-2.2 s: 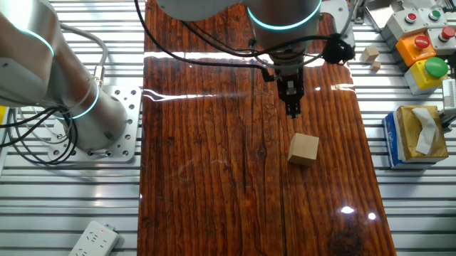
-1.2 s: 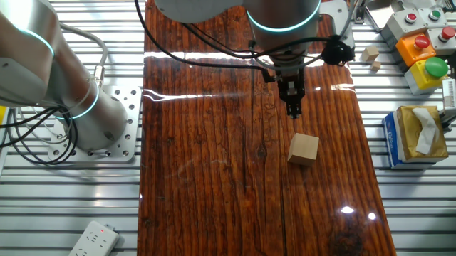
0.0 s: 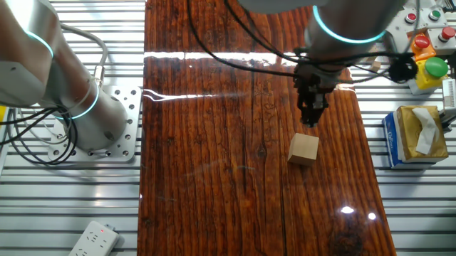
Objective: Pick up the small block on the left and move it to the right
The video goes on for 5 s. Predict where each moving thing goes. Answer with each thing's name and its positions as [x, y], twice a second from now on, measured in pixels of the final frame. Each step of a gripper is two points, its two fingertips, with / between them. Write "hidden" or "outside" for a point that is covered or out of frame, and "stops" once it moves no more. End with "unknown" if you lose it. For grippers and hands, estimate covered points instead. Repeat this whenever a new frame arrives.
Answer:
gripper: [299, 90]/[304, 121] [298, 97]/[304, 130] [304, 101]/[310, 134] [313, 97]/[323, 135] [316, 99]/[329, 134] [318, 113]/[330, 141] [322, 120]/[335, 149] [322, 122]/[334, 152] [323, 122]/[333, 152] [320, 124]/[327, 154] [317, 127]/[321, 157]

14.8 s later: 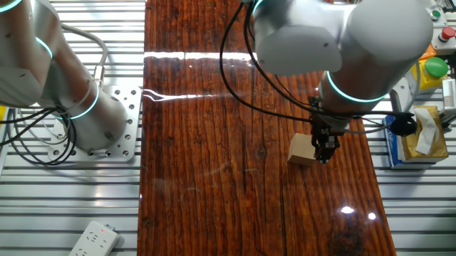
gripper: [315, 127]/[318, 157] [314, 127]/[317, 156] [314, 129]/[317, 154] [314, 131]/[317, 153] [314, 129]/[317, 155] [314, 122]/[319, 159] [313, 122]/[319, 159] [312, 129]/[317, 158] [308, 131]/[315, 162] [307, 132]/[318, 168] [307, 135]/[319, 171]

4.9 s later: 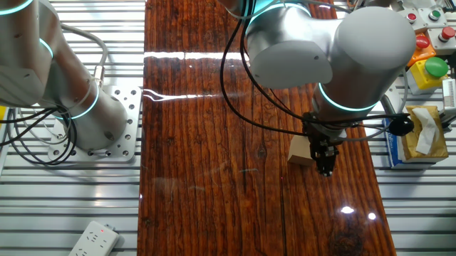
gripper: [307, 135]/[319, 170] [308, 135]/[319, 170] [309, 133]/[318, 169] [312, 137]/[313, 168] [315, 141]/[310, 170] [315, 140]/[309, 169] [315, 132]/[309, 167] [314, 133]/[311, 161] [311, 133]/[311, 160] [310, 137]/[311, 158] [311, 137]/[311, 158]

